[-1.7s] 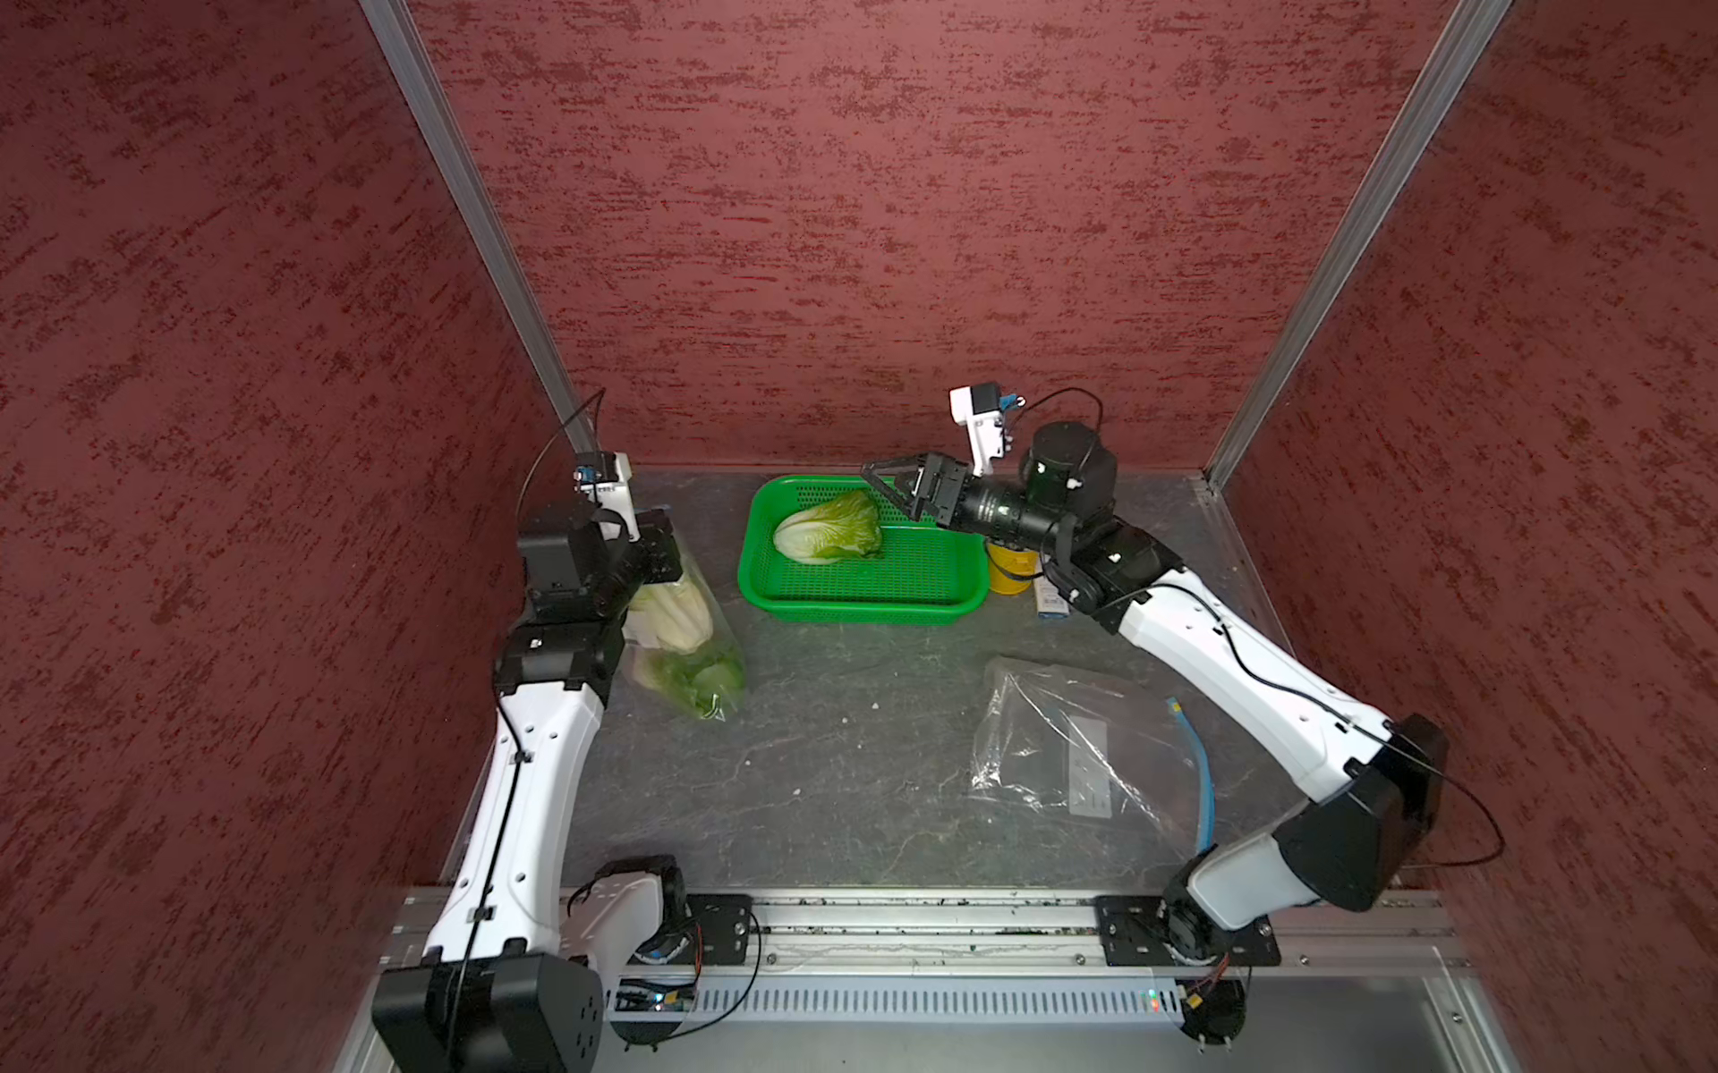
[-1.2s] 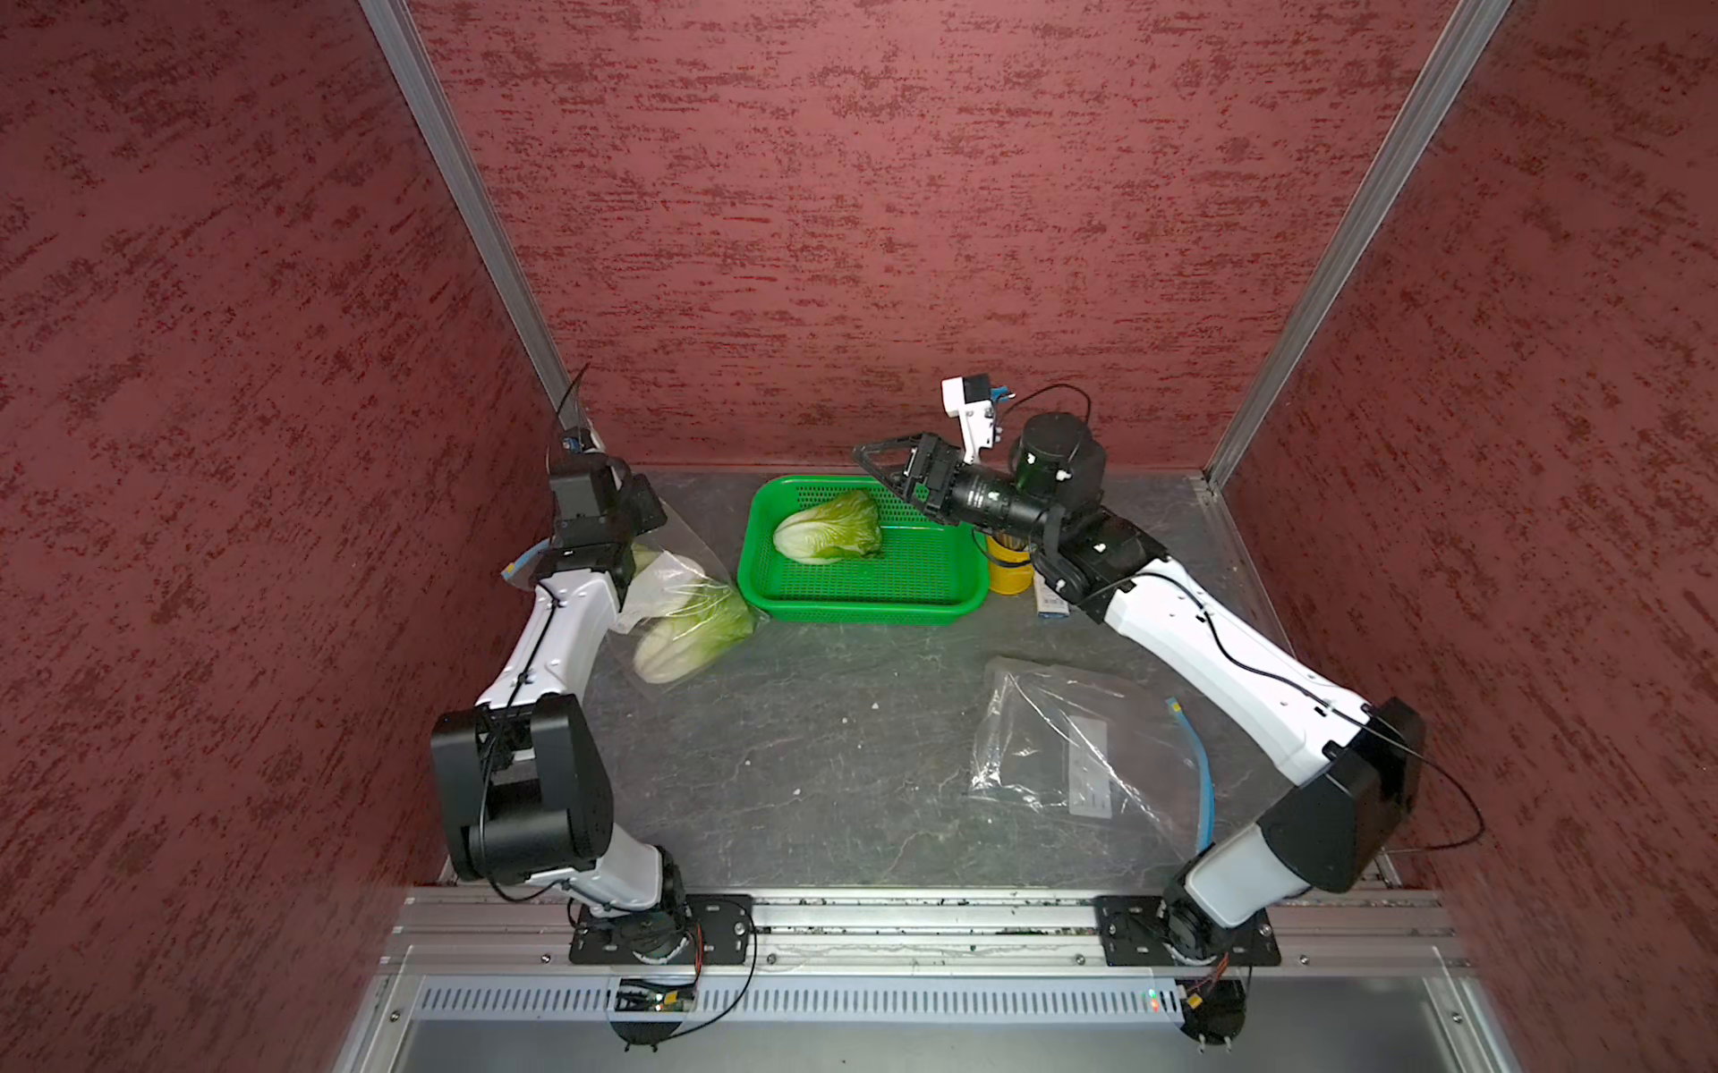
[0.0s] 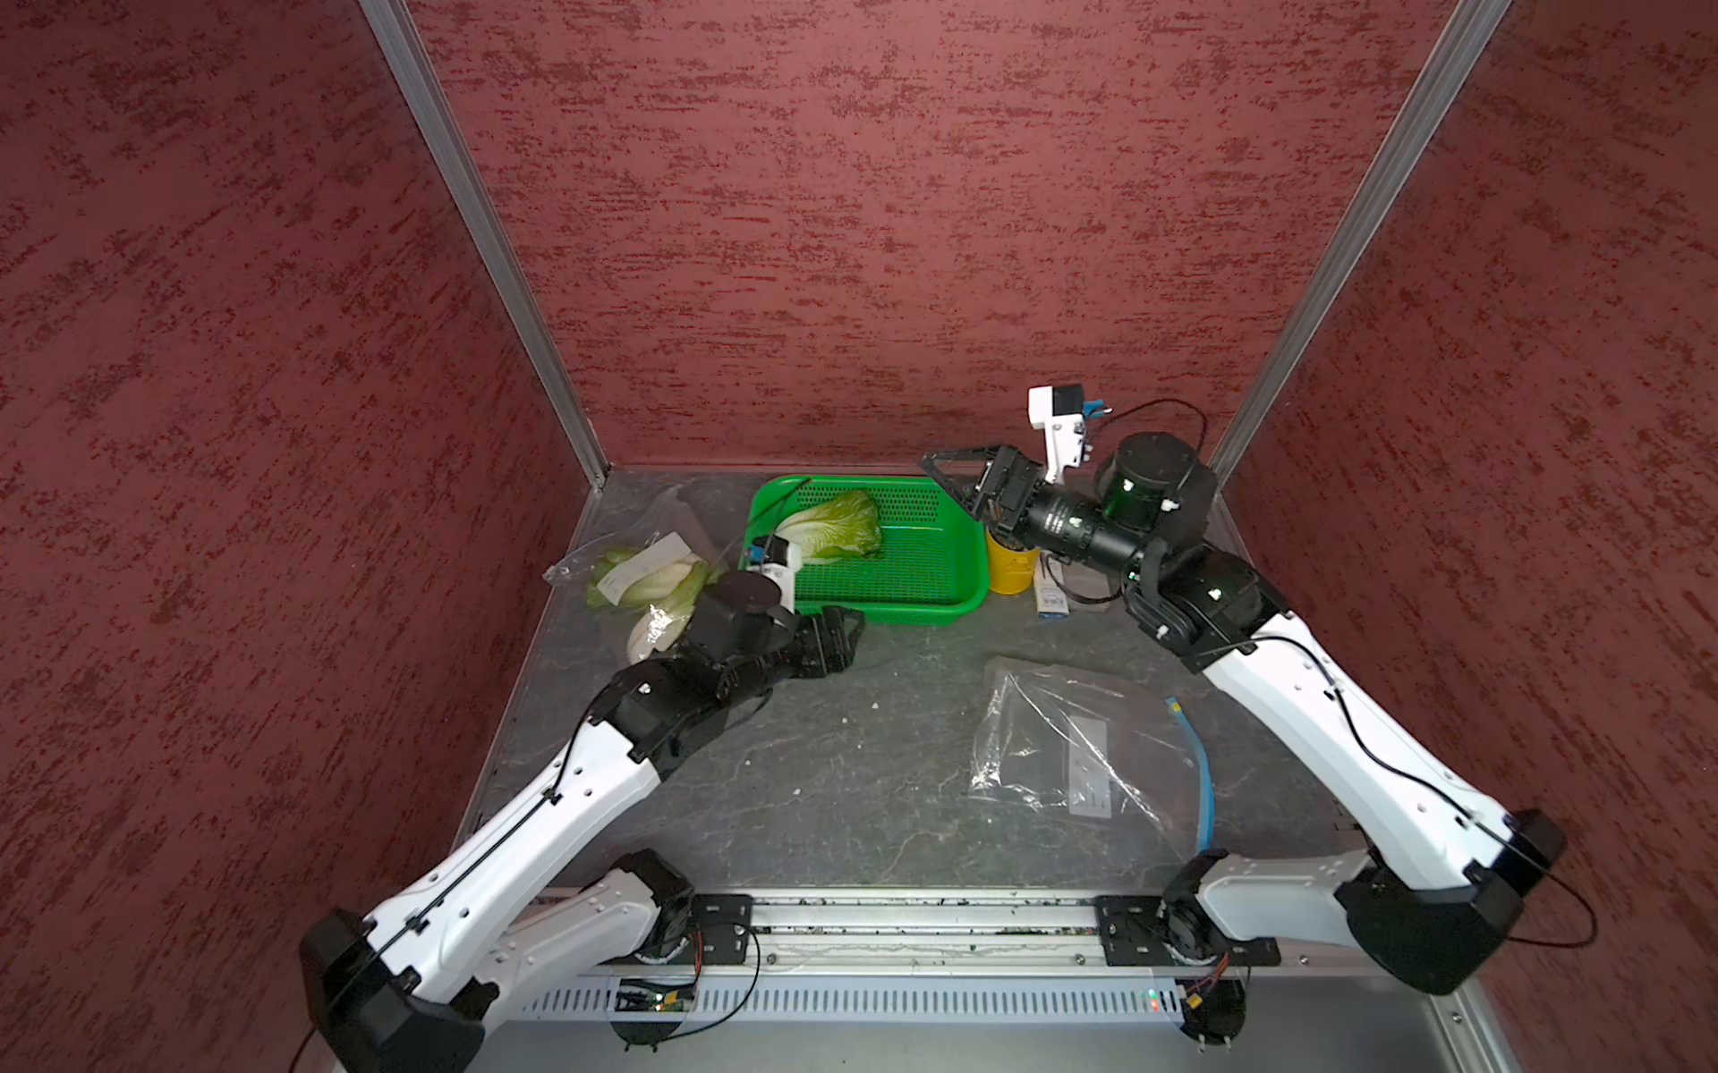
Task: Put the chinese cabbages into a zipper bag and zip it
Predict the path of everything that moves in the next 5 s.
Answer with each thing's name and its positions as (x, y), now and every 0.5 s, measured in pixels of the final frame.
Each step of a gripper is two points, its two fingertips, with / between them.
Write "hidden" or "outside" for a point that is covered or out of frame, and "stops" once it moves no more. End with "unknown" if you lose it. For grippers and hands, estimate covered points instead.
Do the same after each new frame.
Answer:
clear zipper bag with blue zip: (1090, 748) (1095, 748) (1100, 748) (1093, 746) (1027, 733) (915, 721) (871, 716) stops
robot's left gripper: (813, 620)/(861, 618) (947, 747)/(1001, 760) (981, 751)/(1023, 759) (1003, 740)/(1005, 740) (939, 730)/(939, 730) (799, 734)/(807, 732) (769, 714)/(795, 708) (822, 717)/(847, 711) (810, 714)/(833, 706) stops
robot's right gripper: (926, 456)/(954, 481) (964, 488)/(995, 516) (993, 490)/(1025, 519) (1008, 503)/(1048, 531) (1022, 502)/(1070, 526) (990, 548)/(1039, 572) (993, 577)/(1038, 604) (1010, 651)/(1052, 679) (989, 694)/(1014, 711) (965, 708)/(979, 718) (965, 713)/(970, 716)

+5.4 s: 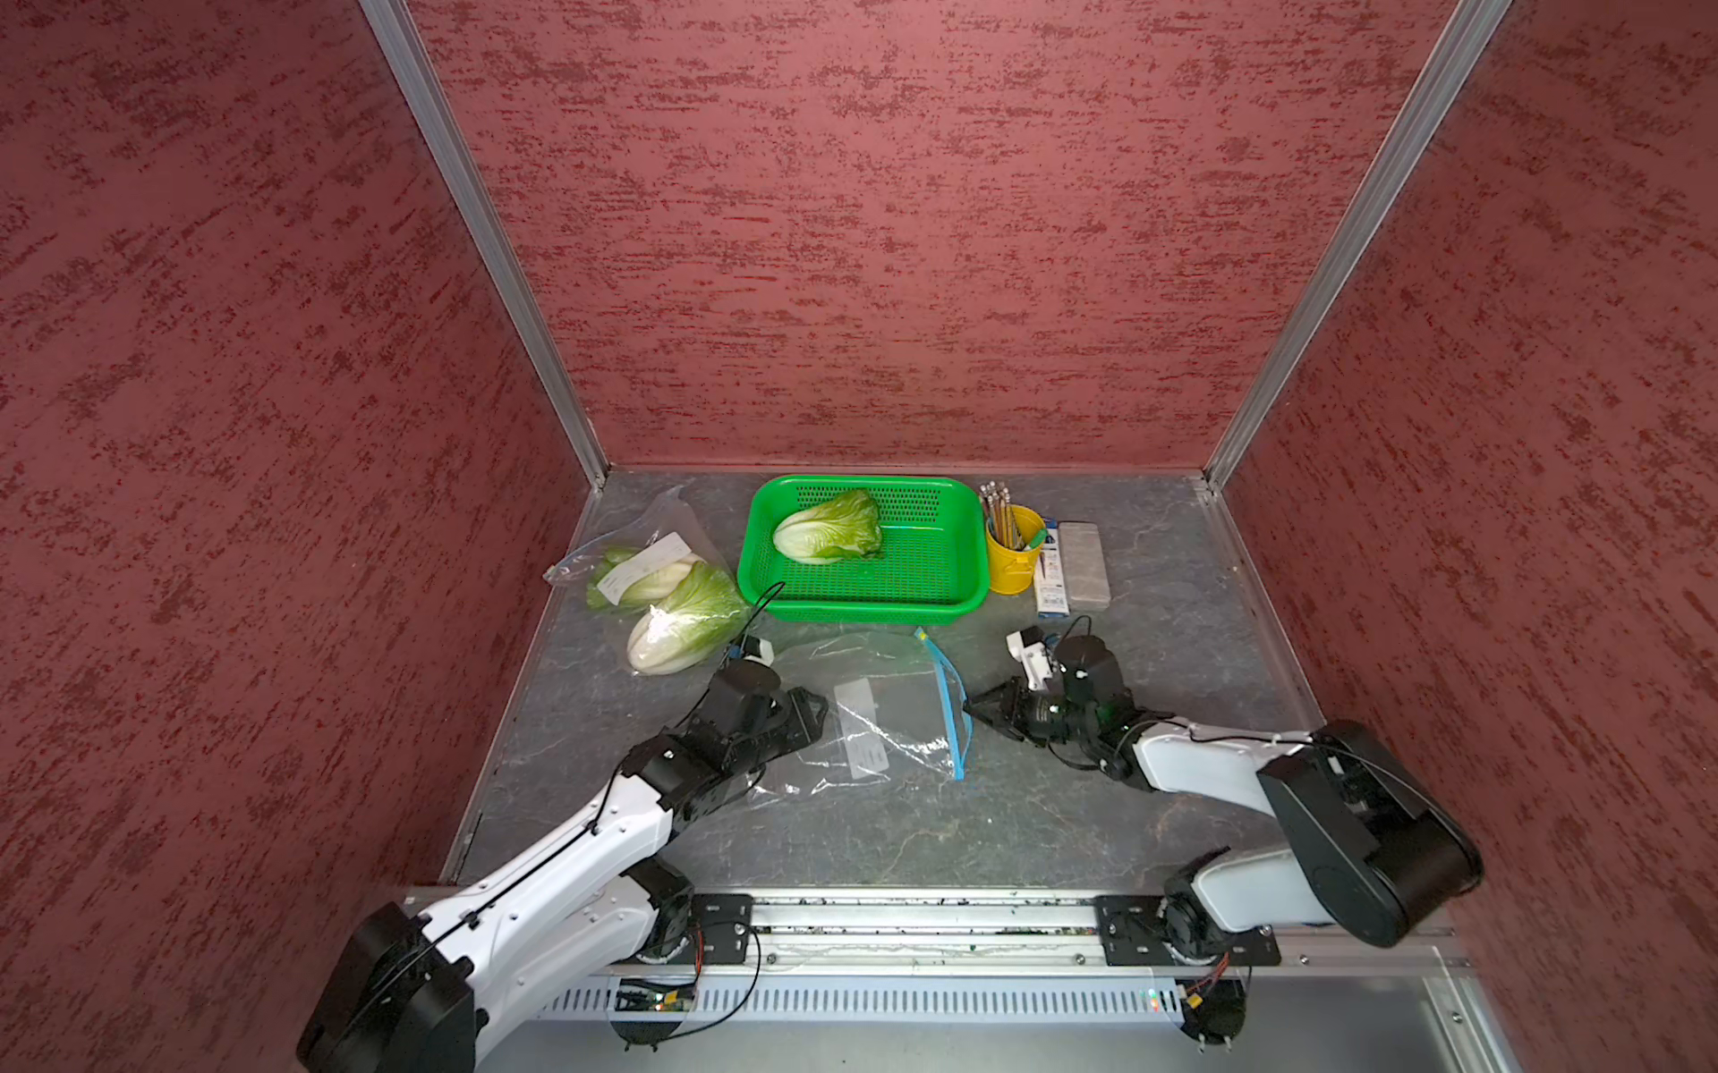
clear zipper bag with blue zip: (856, 714) (858, 675) (855, 651) (846, 649) (843, 651) (839, 648) stops
robot's left gripper: (800, 715)/(825, 705) (792, 680)/(828, 668) (834, 649)/(882, 646) (848, 631)/(897, 630) (854, 619)/(889, 618) (860, 619)/(862, 619) (855, 611)/(855, 611) (862, 607)/(862, 607) (835, 588)/(835, 588) (841, 599)/(841, 599) (843, 603)/(843, 603)
robot's right gripper: (962, 707)/(962, 708) (948, 659)/(948, 659) (926, 611)/(926, 611) (900, 612)/(900, 612) (893, 614)/(893, 614) (896, 616)/(897, 616) (903, 618)/(905, 619) (886, 597)/(917, 599) (922, 625)/(958, 624) (896, 595)/(942, 592) (896, 607)/(933, 603)

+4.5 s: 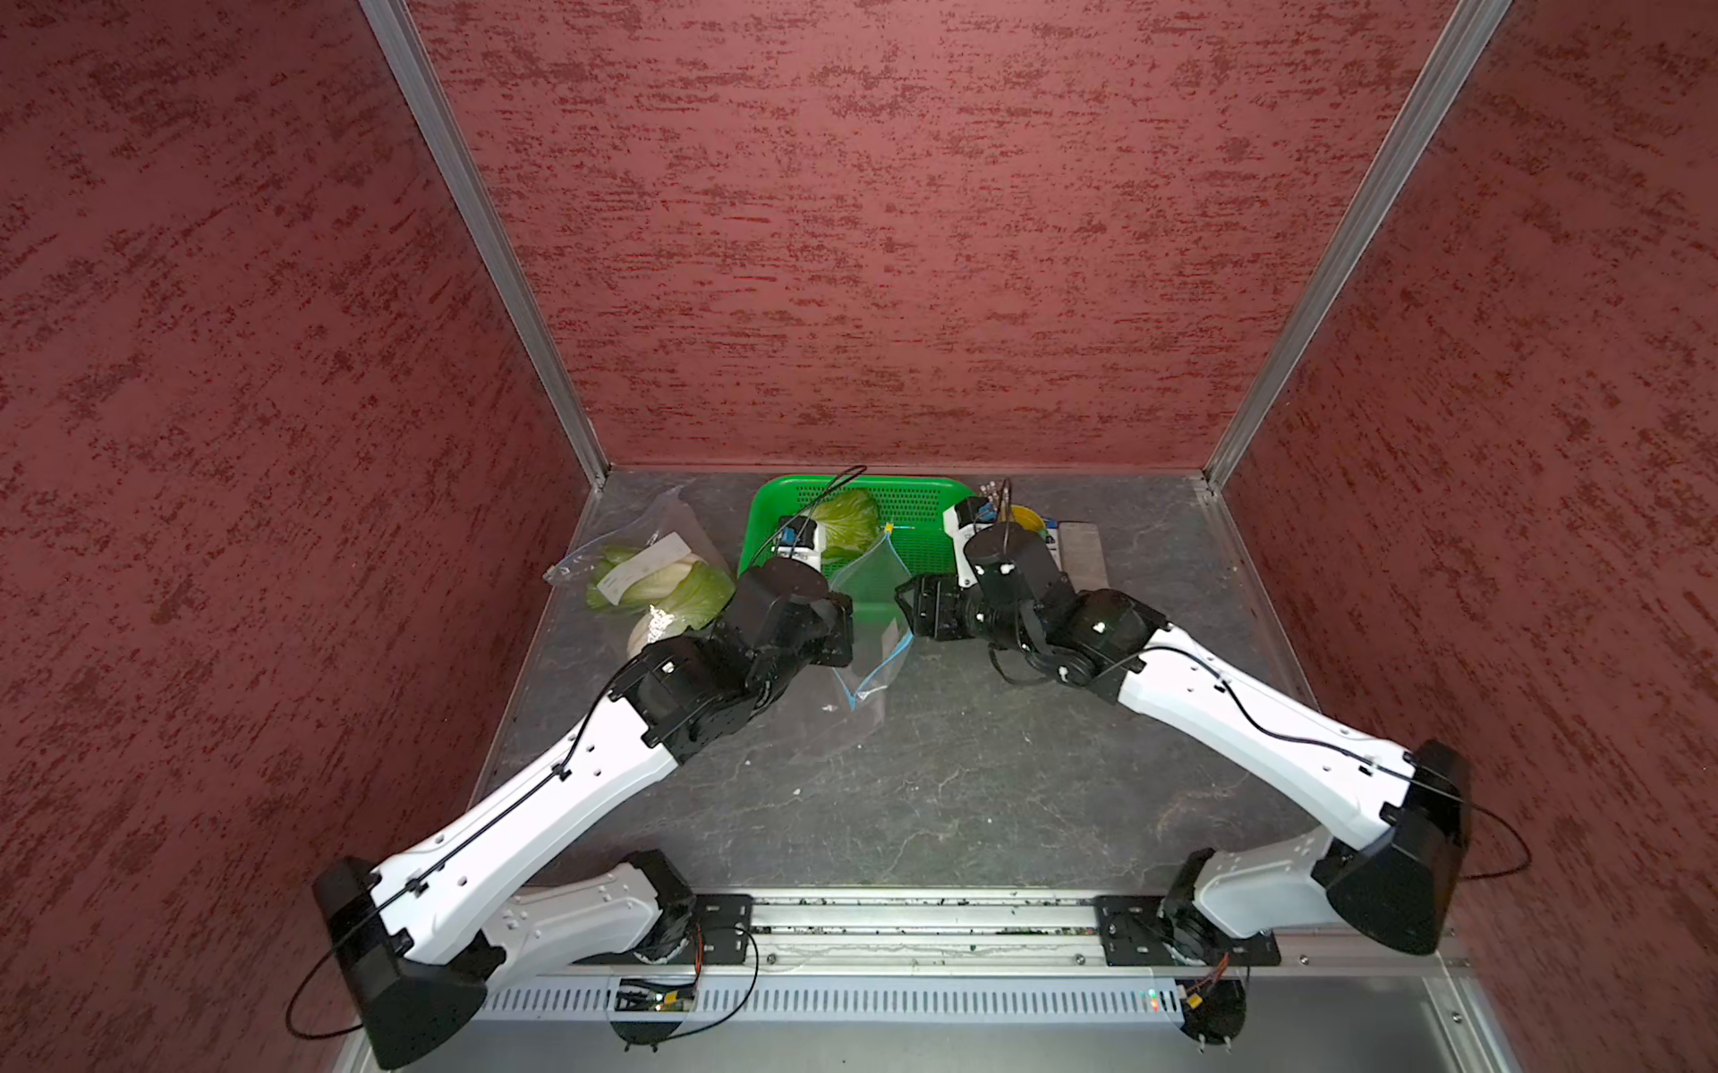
clear zipper bag with blue zip: (835, 638) (828, 644) (821, 650) (814, 655) (804, 656) (795, 657) (762, 649) (787, 660) (800, 670) (787, 665) (781, 665)
robot's left gripper: (841, 599)/(841, 599) (843, 603)/(843, 603) (813, 585)/(813, 585) (789, 630)/(789, 630) (790, 624)/(790, 624) (797, 621)/(797, 621) (756, 610)/(756, 610) (786, 636)/(786, 636) (807, 644)/(807, 644) (794, 636)/(794, 636) (786, 638)/(786, 638)
robot's right gripper: (896, 595)/(942, 592) (896, 606)/(933, 603) (901, 630)/(934, 625) (870, 629)/(903, 621) (889, 572)/(923, 566) (913, 556)/(950, 561) (897, 520)/(931, 524) (869, 517)/(904, 517) (856, 506)/(892, 507) (839, 517)/(870, 517) (847, 537)/(876, 537)

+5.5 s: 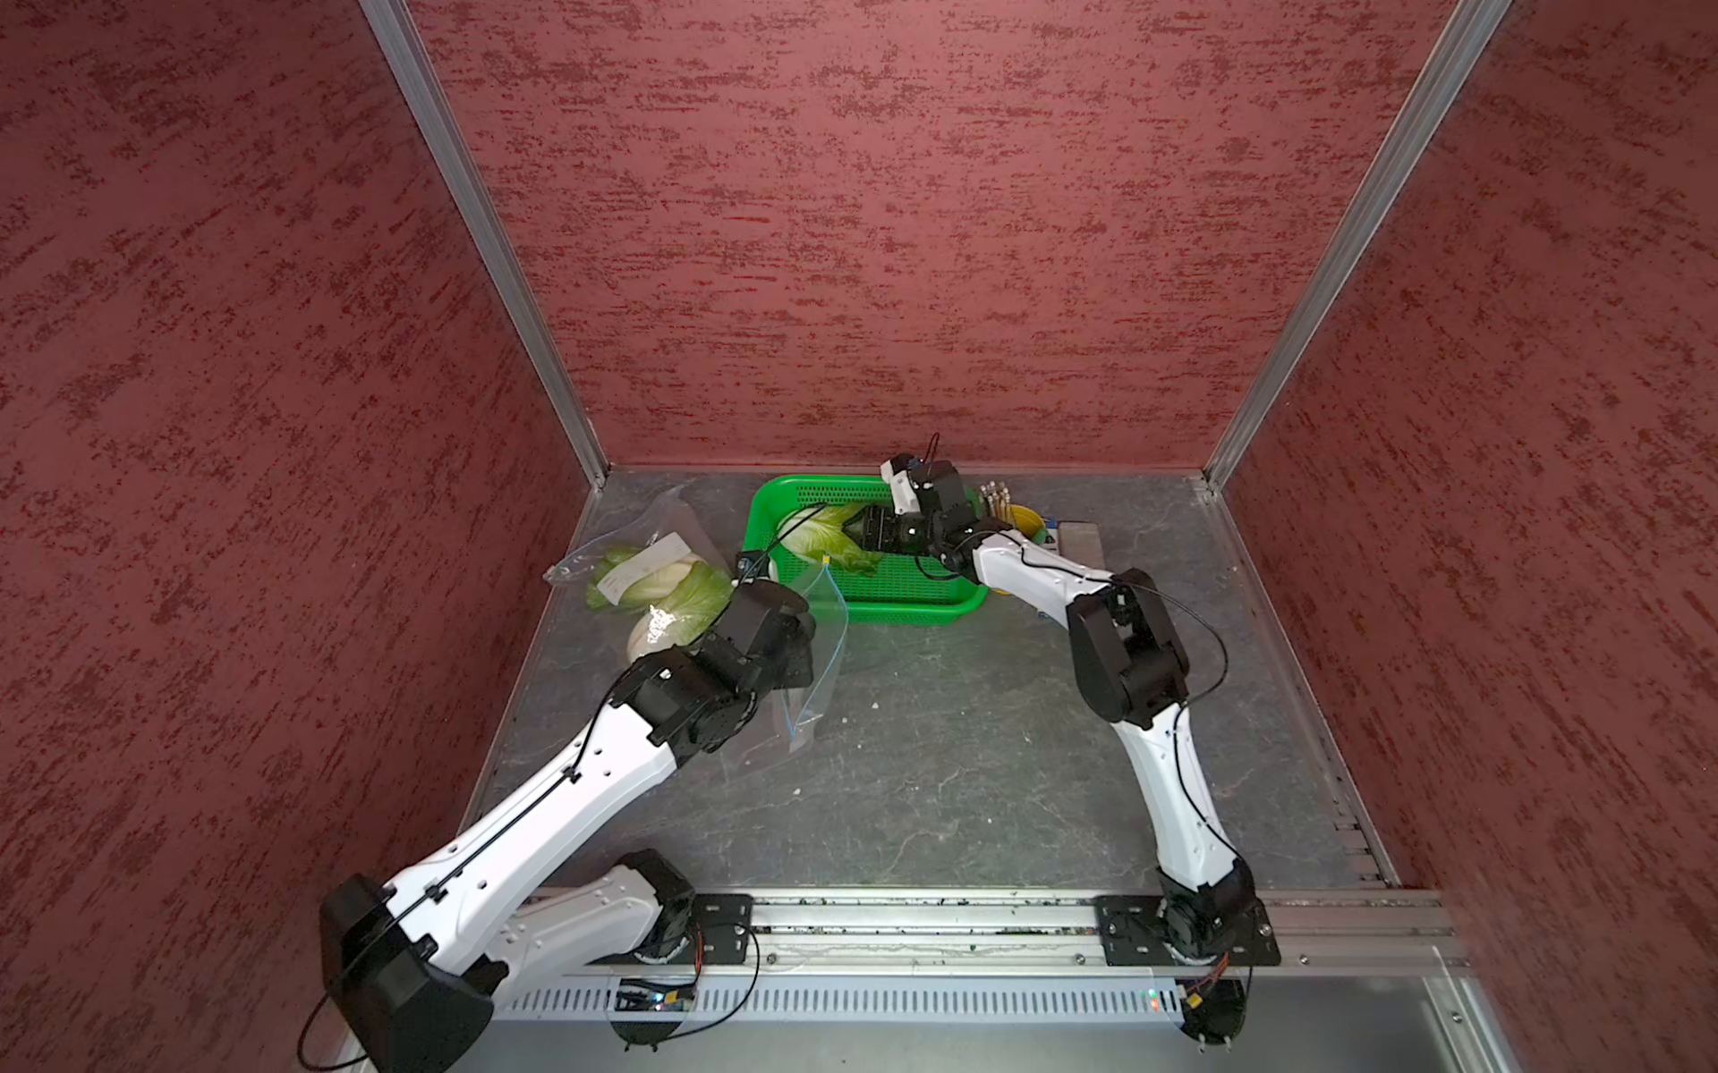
clear zipper bag with blue zip: (781, 665) (781, 665) (779, 665) (783, 665) (793, 665) (804, 665) (810, 665) (811, 663) (797, 665) (808, 655) (802, 638)
chinese cabbage: (829, 536) (829, 536) (825, 534) (849, 519) (904, 491) (934, 506) (917, 561) (906, 606) (902, 644) (886, 644) (874, 640)
robot's left gripper: (787, 637)/(787, 637) (786, 637)/(786, 637) (786, 641)/(786, 641) (784, 644)/(784, 644) (799, 642)/(799, 642) (821, 637)/(821, 637) (827, 631)/(827, 631) (829, 627)/(829, 627) (829, 609)/(829, 609) (851, 602)/(851, 602) (868, 597)/(868, 597)
robot's right gripper: (844, 525)/(872, 529) (838, 528)/(853, 530) (837, 526)/(842, 527) (857, 517)/(859, 517) (910, 485)/(912, 485) (963, 500)/(965, 500) (940, 566)/(942, 565) (923, 609)/(925, 608) (923, 648)/(925, 646) (905, 651)/(907, 650) (887, 647)/(889, 645)

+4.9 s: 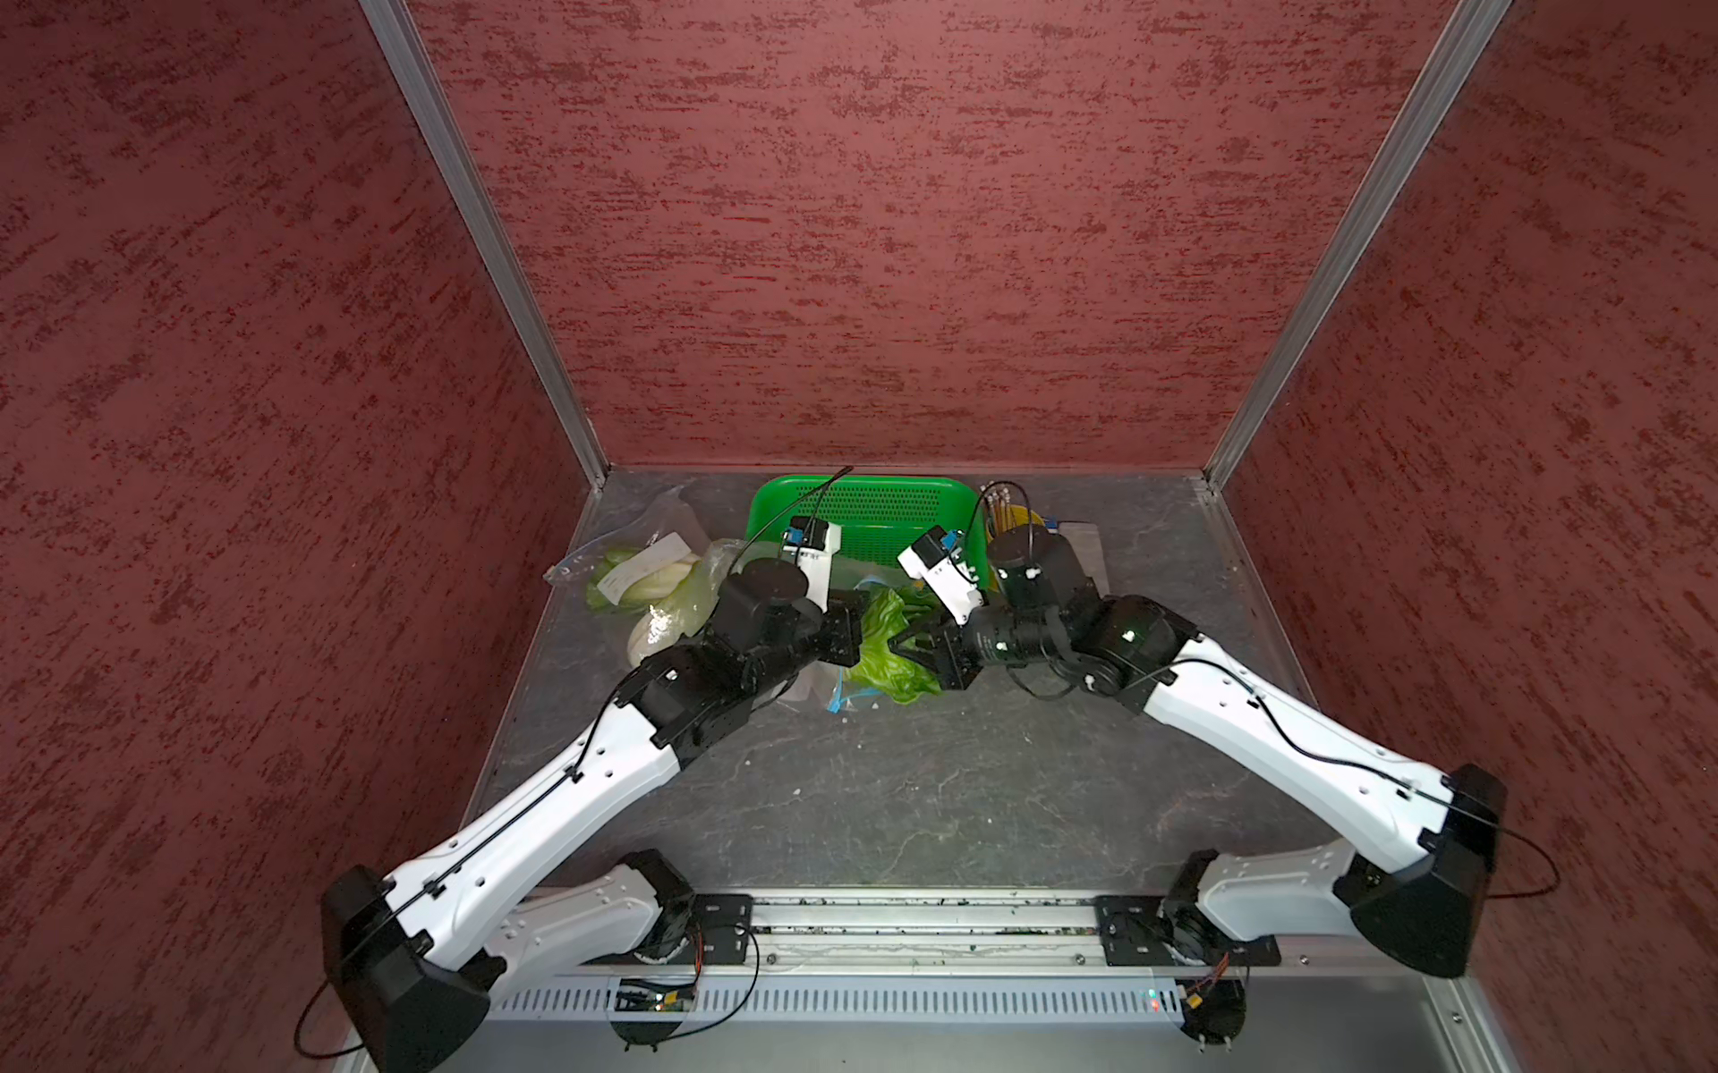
clear zipper bag with blue zip: (803, 638) (801, 634) (800, 630) (809, 630) (859, 641) (874, 642) (866, 643) (884, 635) (895, 629) (873, 631) (866, 626)
chinese cabbage: (875, 641) (868, 630) (860, 620) (859, 617) (876, 641) (876, 653) (862, 659) (887, 659) (904, 660) (879, 667) (872, 665)
robot's right gripper: (889, 648)/(890, 647) (879, 629)/(880, 628) (871, 623)/(872, 622) (861, 620)/(864, 619) (873, 608)/(886, 601) (924, 614)/(946, 613) (927, 655)/(939, 656) (922, 645)/(923, 645) (898, 550)/(899, 550) (891, 568)/(910, 562) (893, 605)/(924, 594)

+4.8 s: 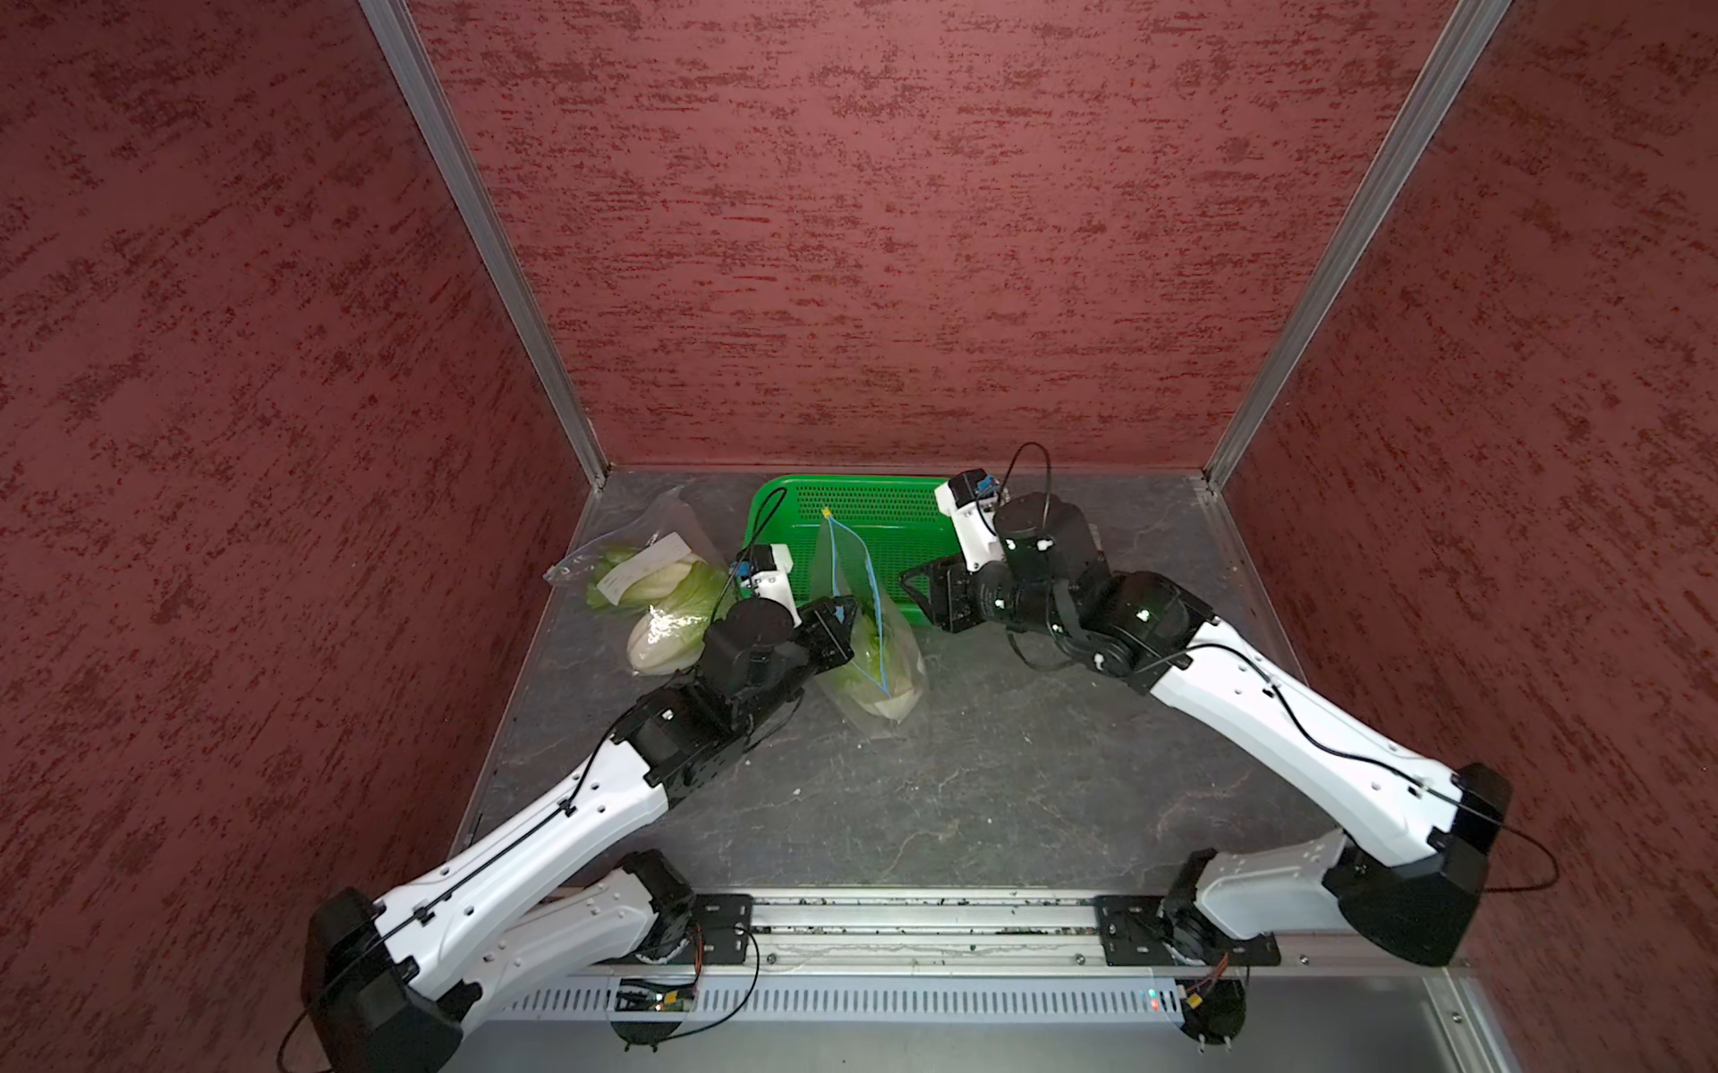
clear zipper bag with blue zip: (870, 628) (862, 622) (864, 618) (868, 615) (870, 618) (879, 620) (894, 622) (912, 632) (937, 668) (942, 688) (899, 668)
chinese cabbage: (875, 665) (867, 665) (868, 665) (871, 665) (871, 667) (880, 666) (896, 662) (914, 669) (938, 704) (943, 722) (900, 700)
robot's left gripper: (855, 601)/(855, 601) (852, 590)/(852, 590) (859, 583)/(859, 583) (866, 576)/(866, 576) (868, 572)/(874, 570) (786, 554)/(815, 548) (746, 580)/(775, 578) (783, 615)/(809, 620) (802, 600)/(824, 610) (829, 591)/(847, 607) (796, 584)/(820, 602)
robot's right gripper: (899, 580)/(926, 571) (876, 655)/(911, 637) (872, 677)/(908, 661) (886, 659)/(902, 652) (905, 646)/(908, 645) (921, 611)/(923, 610) (942, 567)/(943, 566) (955, 623)/(956, 622) (977, 633)/(978, 632) (974, 646)/(974, 644) (947, 631)/(948, 629)

